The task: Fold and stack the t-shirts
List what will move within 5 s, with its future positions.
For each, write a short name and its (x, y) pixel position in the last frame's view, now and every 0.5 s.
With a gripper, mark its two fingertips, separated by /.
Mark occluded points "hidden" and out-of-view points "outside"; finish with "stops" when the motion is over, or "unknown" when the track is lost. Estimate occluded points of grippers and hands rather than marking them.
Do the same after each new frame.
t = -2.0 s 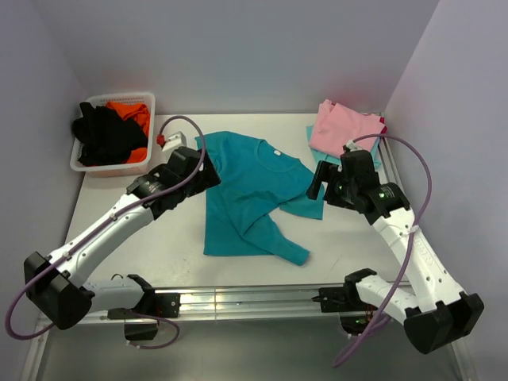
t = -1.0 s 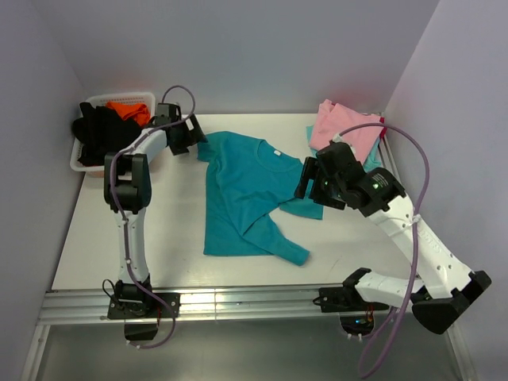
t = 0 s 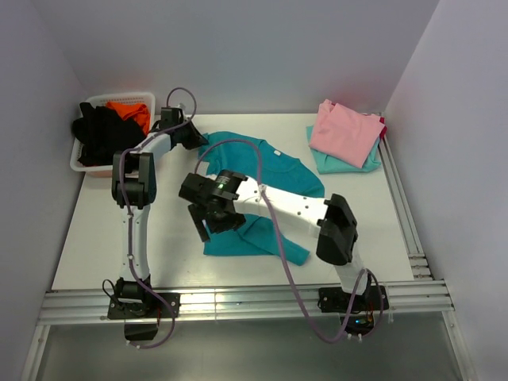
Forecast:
teal t-shirt: (254, 194) (253, 195) (252, 196) (252, 196) (250, 197) (251, 198) (252, 198) (248, 201) (269, 198) (255, 183) (241, 168)
robot's left gripper: (207, 143)/(207, 143) (200, 145)/(200, 145) (197, 147)/(197, 147) (197, 149)/(197, 149) (193, 149)/(193, 149) (193, 149)/(193, 149) (184, 138)/(184, 138) (189, 152)/(189, 152) (173, 133)/(173, 133) (175, 88)/(175, 88) (147, 124)/(147, 124)
robot's right gripper: (210, 239)/(233, 229) (200, 259)/(222, 247) (197, 268)/(218, 258) (192, 253)/(213, 244) (197, 258)/(217, 250) (210, 258)/(210, 258) (229, 240)/(229, 240) (273, 207)/(273, 207) (325, 157)/(325, 157) (322, 90)/(322, 90) (333, 152)/(333, 152)

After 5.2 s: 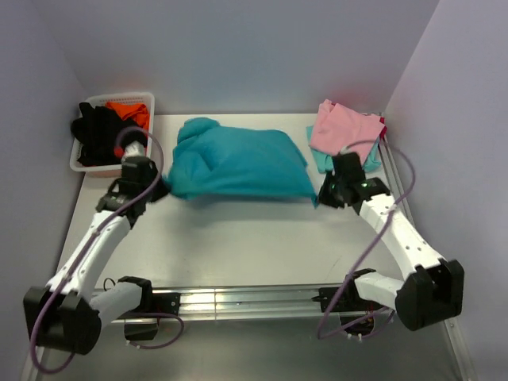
teal t-shirt: (236, 163) (242, 191) (243, 203) (243, 212) (242, 213) (238, 208) (235, 202) stops
robot's left gripper: (169, 185)/(169, 185) (174, 217)/(174, 217) (181, 231)/(181, 231) (170, 255)/(190, 235) (200, 188)/(201, 187) (207, 171)/(207, 171) (184, 169)/(184, 169) (176, 142)/(191, 130) (172, 204)/(193, 192) (172, 227)/(192, 216) (151, 187)/(170, 175)
robot's right gripper: (318, 200)/(318, 200) (313, 225)/(313, 225) (311, 243)/(311, 243) (309, 256)/(335, 267) (292, 202)/(293, 202) (277, 185)/(277, 185) (263, 177)/(263, 177) (269, 173)/(278, 175) (291, 214)/(294, 215) (282, 231)/(282, 231) (282, 205)/(282, 205)

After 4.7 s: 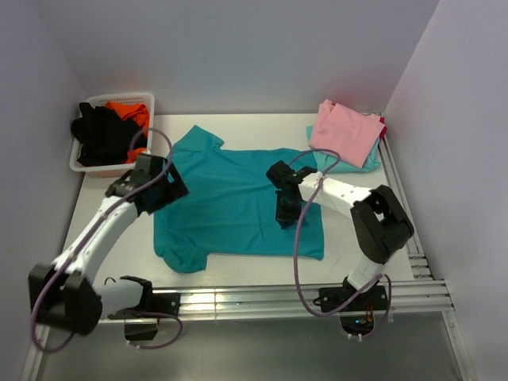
teal t-shirt: (233, 201) (233, 201) (233, 201) (233, 201) (233, 202) (233, 208) (233, 209) (233, 207) (227, 193) (225, 185) (225, 185)
robot's left gripper: (164, 205)/(186, 193) (161, 230)/(178, 219) (169, 262)/(179, 251) (180, 249)/(181, 248) (179, 267)/(179, 267) (185, 280)/(185, 280) (187, 233)/(205, 219) (197, 182)/(197, 182) (193, 168)/(193, 168) (194, 155)/(194, 155) (175, 150)/(186, 140)
robot's right gripper: (283, 227)/(283, 227) (291, 220)/(300, 221) (296, 231)/(310, 232) (293, 229)/(300, 229) (296, 233)/(303, 233) (299, 236)/(305, 236) (295, 218)/(302, 218) (283, 180)/(283, 180) (274, 168)/(274, 168) (268, 156)/(279, 159) (282, 162)/(283, 162)

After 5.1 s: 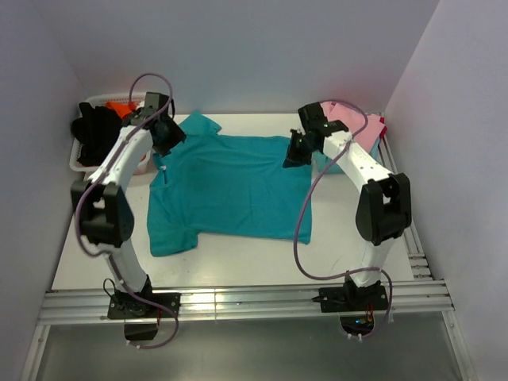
teal t-shirt: (225, 185) (225, 185) (225, 185) (231, 185) (233, 184) stops
robot's left gripper: (171, 152)/(182, 143) (164, 194)/(173, 186) (160, 200)/(169, 193) (157, 200)/(166, 193) (152, 209)/(160, 202) (165, 264)/(177, 253) (162, 261)/(170, 253) (171, 256)/(173, 254) (175, 242)/(175, 242) (175, 231)/(175, 231) (175, 230)/(175, 230)
robot's right gripper: (284, 166)/(284, 166) (289, 201)/(289, 201) (294, 201)/(294, 201) (301, 197)/(301, 197) (296, 158)/(316, 164) (309, 196)/(333, 203) (309, 199)/(333, 206) (309, 199)/(333, 205) (309, 234)/(330, 240) (305, 226)/(322, 233) (312, 228)/(326, 234)

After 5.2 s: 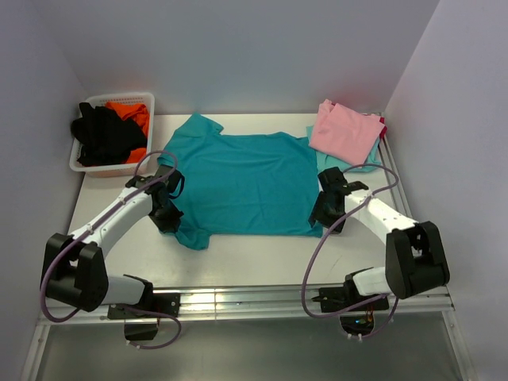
teal t-shirt: (235, 183) (235, 183) (235, 183) (235, 185) (235, 178) (235, 170) stops
robot's left gripper: (175, 231)/(175, 231) (176, 231)/(176, 231) (174, 230)/(174, 230) (173, 233)/(173, 233) (180, 207)/(180, 207) (176, 180)/(176, 180) (165, 170)/(183, 154) (154, 204)/(174, 186) (159, 221)/(178, 205) (160, 213)/(174, 203) (166, 207)/(166, 207)
robot's right gripper: (313, 226)/(327, 232) (314, 234)/(328, 240) (317, 234)/(322, 236) (322, 236)/(322, 236) (320, 204)/(320, 204) (313, 176)/(313, 176) (305, 171)/(326, 177) (318, 188)/(343, 196) (314, 201)/(337, 208) (311, 192)/(329, 198) (318, 194)/(318, 194)

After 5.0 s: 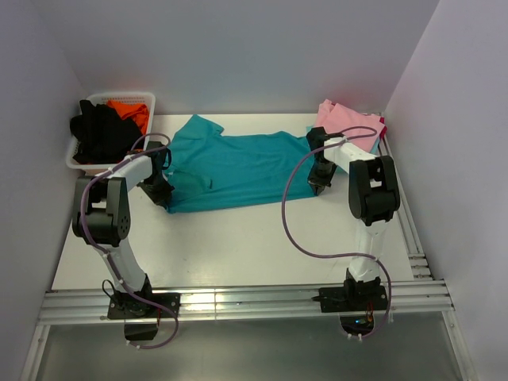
teal t-shirt: (233, 167) (235, 176) (239, 197) (240, 218) stops
robot's left gripper: (166, 207)/(166, 207) (162, 214)/(162, 214) (159, 229)/(159, 229) (147, 252)/(172, 233) (159, 160)/(181, 143) (188, 152)/(203, 137) (204, 151)/(218, 137) (200, 154)/(213, 143) (191, 162)/(206, 154) (201, 158)/(211, 155) (205, 157)/(205, 157)
robot's right gripper: (318, 194)/(318, 194) (322, 204)/(322, 204) (329, 227)/(329, 227) (328, 239)/(347, 251) (318, 188)/(337, 198) (315, 182)/(334, 190) (316, 189)/(334, 197) (314, 184)/(332, 190) (316, 191)/(333, 197) (316, 191)/(333, 197) (317, 189)/(331, 194)

